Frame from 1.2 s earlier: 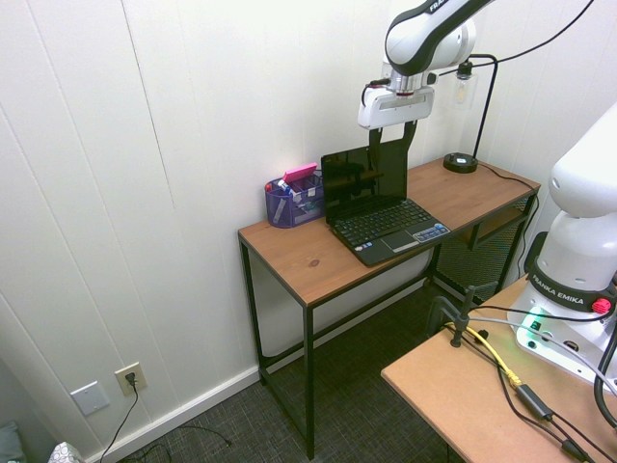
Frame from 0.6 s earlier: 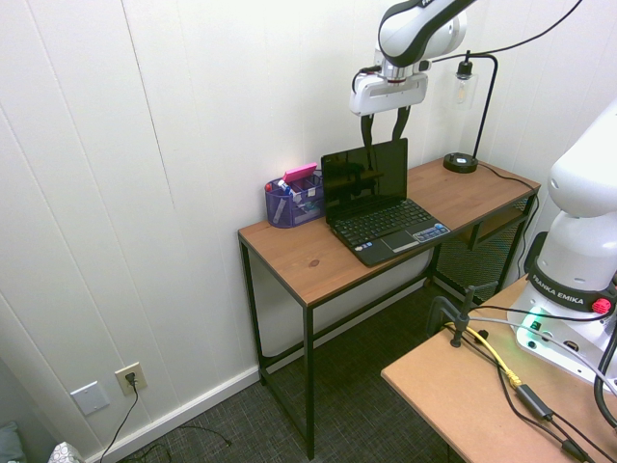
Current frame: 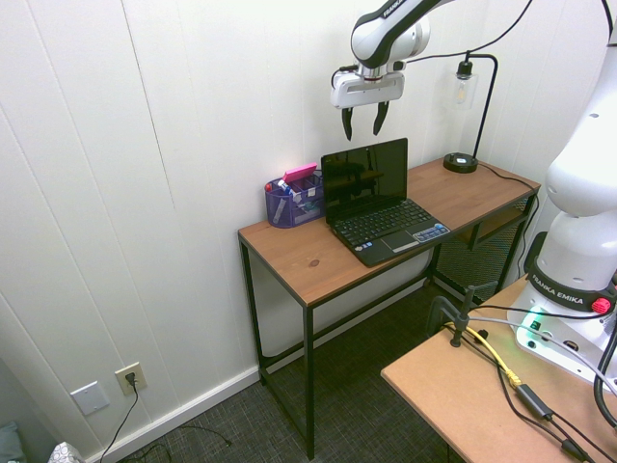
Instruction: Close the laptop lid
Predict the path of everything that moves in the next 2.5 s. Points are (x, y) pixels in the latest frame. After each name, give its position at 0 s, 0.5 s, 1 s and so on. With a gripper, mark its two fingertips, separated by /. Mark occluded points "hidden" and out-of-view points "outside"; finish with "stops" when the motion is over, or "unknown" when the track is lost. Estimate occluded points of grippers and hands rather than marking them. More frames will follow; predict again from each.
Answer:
robot gripper: (349, 141)/(375, 135) (348, 151)/(369, 147) (349, 155)/(362, 152) (352, 156)/(356, 155) (360, 160)/(363, 159) (372, 165)/(374, 164)

